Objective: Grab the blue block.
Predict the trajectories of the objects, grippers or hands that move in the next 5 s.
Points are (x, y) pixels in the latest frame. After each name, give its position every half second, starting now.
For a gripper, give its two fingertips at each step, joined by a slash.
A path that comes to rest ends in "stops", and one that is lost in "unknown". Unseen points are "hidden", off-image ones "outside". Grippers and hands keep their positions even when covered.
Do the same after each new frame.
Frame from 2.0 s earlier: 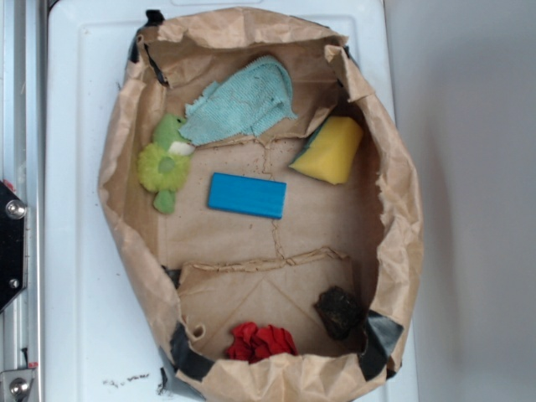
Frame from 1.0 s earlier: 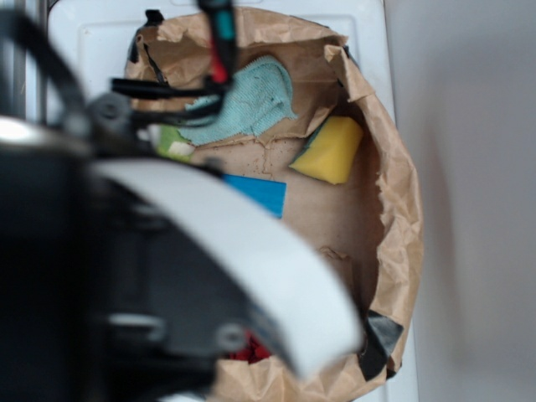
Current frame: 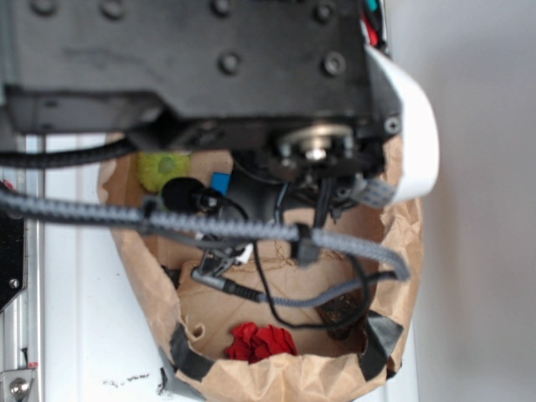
robot's right gripper: (319, 106)/(282, 198) (326, 127)/(286, 215) (326, 128)/(286, 217) (327, 146)/(292, 225) (321, 161)/(295, 238) (324, 178)/(300, 253) (331, 173)/(313, 247) (344, 160)/(327, 235) (344, 159)/(328, 234) (311, 137)/(299, 207) (299, 129)/(286, 197)

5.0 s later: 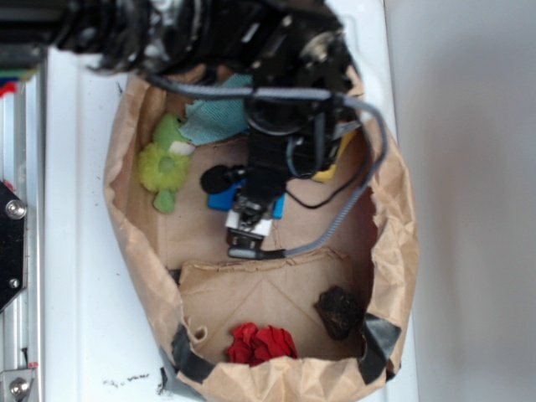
blue block: (247, 196) (247, 196) (247, 196) (247, 196) (248, 195) (250, 195) (248, 196) (248, 195) (246, 182) (240, 161) (234, 140)
robot's right gripper: (299, 129)/(286, 197) (299, 133)/(283, 201) (296, 144)/(286, 212) (296, 145)/(286, 213) (296, 151)/(289, 219) (302, 157)/(296, 226) (290, 178)/(278, 246) (289, 182)/(277, 247) (287, 195)/(279, 232) (281, 185)/(268, 223) (294, 144)/(282, 187)

